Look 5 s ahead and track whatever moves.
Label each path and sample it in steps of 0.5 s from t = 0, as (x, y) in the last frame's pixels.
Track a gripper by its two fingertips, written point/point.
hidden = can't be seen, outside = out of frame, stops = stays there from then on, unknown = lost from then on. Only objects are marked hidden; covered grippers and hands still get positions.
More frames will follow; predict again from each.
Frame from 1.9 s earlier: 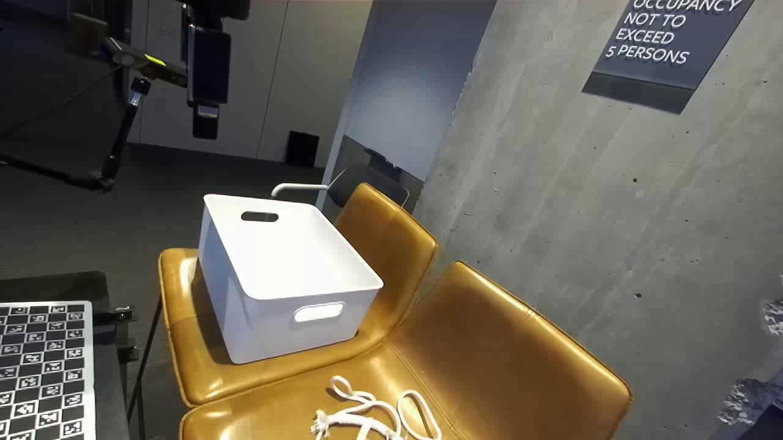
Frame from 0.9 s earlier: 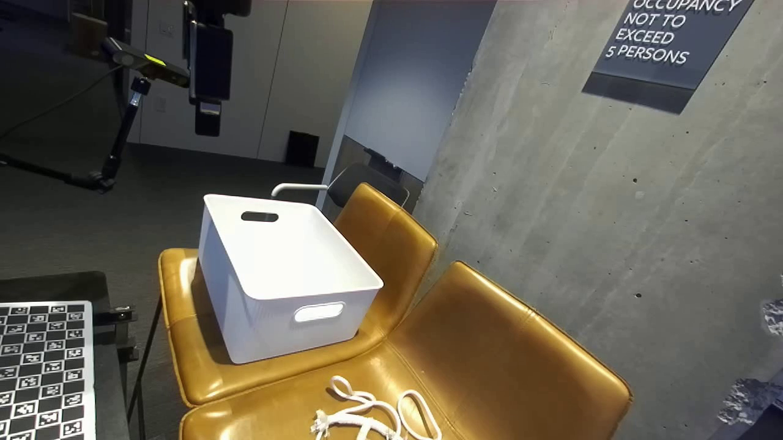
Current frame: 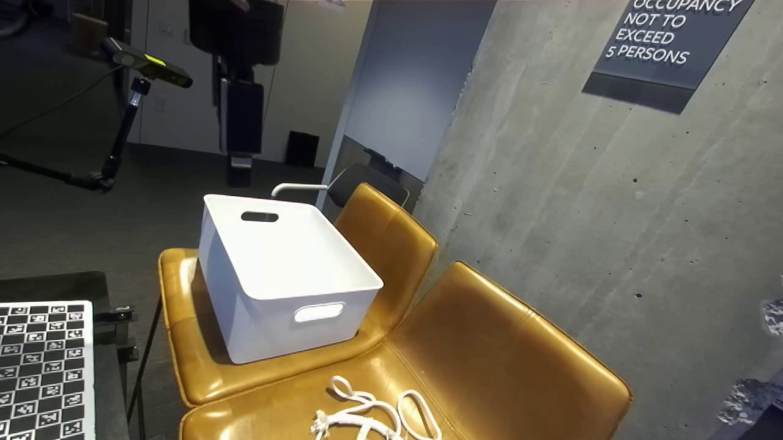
gripper: (239, 184)/(229, 152) (285, 326)/(273, 267) outside/(277, 366) outside outside outside outside outside outside outside (400, 370)/(397, 364)

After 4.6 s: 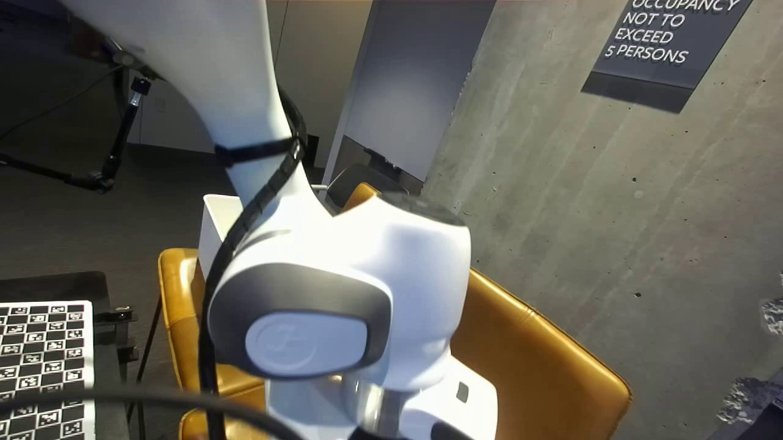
thick white rope: hidden hidden hidden (384, 174) (369, 147) (372, 154) (373, 175) (345, 255) (316, 291) stops
gripper: outside (405, 329)/(401, 324) (417, 149)/(414, 147) (412, 17)/(408, 17) outside outside (398, 65)/(395, 64) (371, 107)/(368, 106) (333, 118)/(326, 115) (346, 184)/(322, 168) (379, 253)/(343, 229)

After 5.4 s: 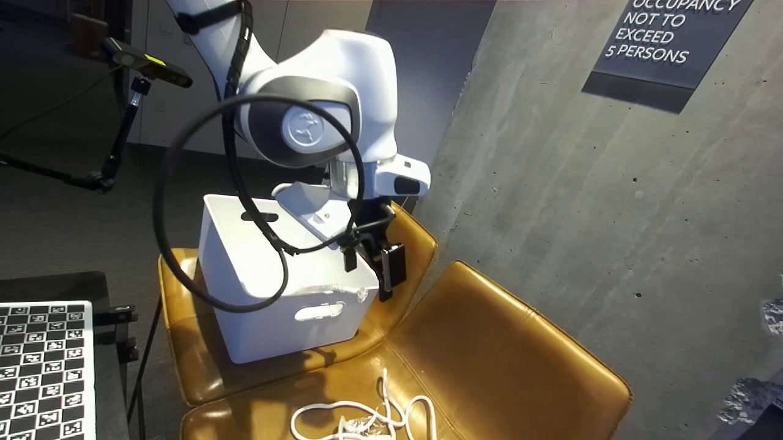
thick white rope: (316, 291) (316, 291) (316, 291) (316, 291) (313, 290) (309, 289) (300, 281) (288, 271) (272, 275) hidden hidden
gripper: (385, 297)/(352, 271) (389, 304)/(360, 279) (376, 300)/(352, 277) (375, 301)/(355, 281) (355, 306)/(341, 290) (351, 295)/(347, 291) (341, 262)/(339, 261) (325, 252)/(323, 251) (307, 238)/(299, 231) (350, 246)/(328, 226) (422, 306)/(386, 269)

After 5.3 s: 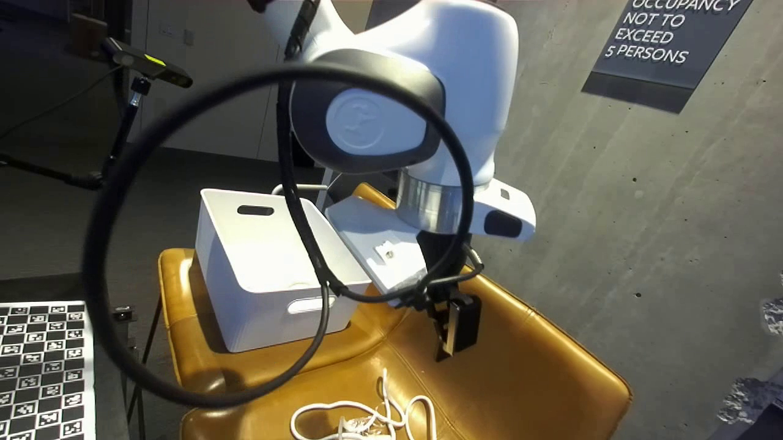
thick white rope: hidden hidden hidden hidden hidden hidden hidden hidden (426, 418) (421, 363) (414, 282)
thin white cord: (367, 417) (367, 417) (367, 417) (367, 417) (367, 417) (367, 417) (367, 417) (368, 416) (370, 415) (376, 408) (381, 400)
gripper: (441, 353)/(402, 307) (441, 421)/(404, 366) outside/(411, 414) outside outside outside outside outside outside (463, 336)/(459, 332) (439, 229)/(435, 227)

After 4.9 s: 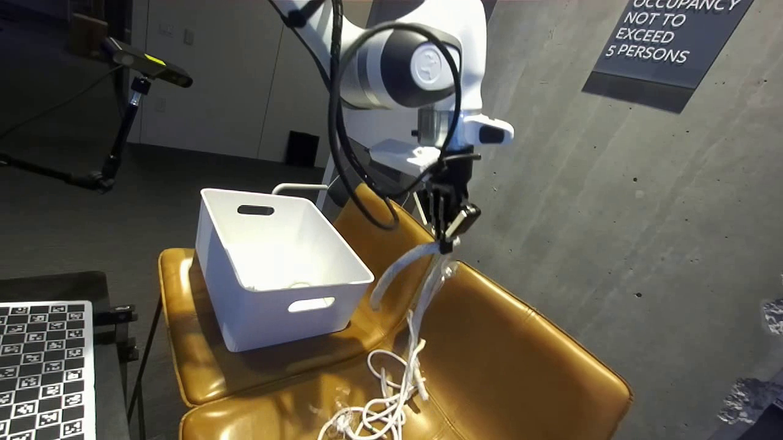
thick white rope: (416, 296) (410, 249) (414, 281) (411, 294) (424, 300) (417, 306) (448, 325) (460, 337) (464, 347) (413, 341) (405, 330)
gripper: (446, 253)/(442, 251) (446, 199)/(442, 197) (452, 223)/(448, 220) (443, 238)/(439, 234) (455, 247)/(451, 244) (443, 258)/(438, 254) (481, 267)/(476, 263) (401, 279)/(397, 275) (522, 296)/(516, 291) (422, 303)/(418, 298) (485, 284)/(480, 278)

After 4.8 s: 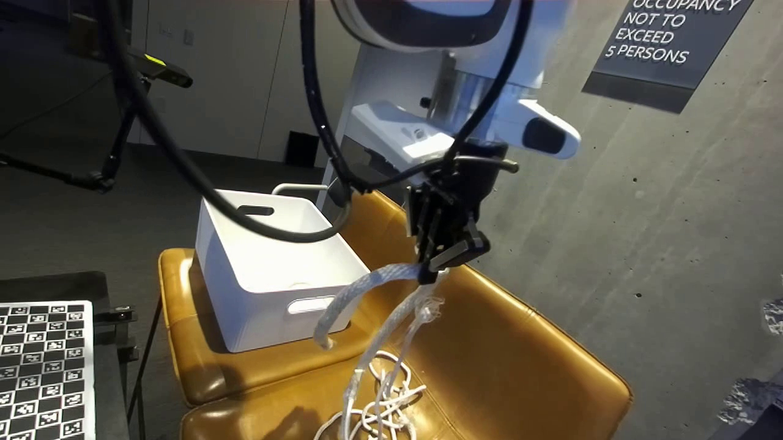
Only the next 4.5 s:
thick white rope: (376, 328) (450, 333) (432, 330) (408, 327) (396, 333) (396, 349) (373, 416) (369, 427) (369, 427) hidden
gripper: (427, 283)/(423, 278) (499, 285)/(494, 279) (447, 243)/(442, 237) (453, 260)/(448, 255) (444, 280)/(440, 274) (443, 295)/(438, 289) (457, 323)/(429, 290) (464, 390)/(422, 331) outside/(372, 411) outside

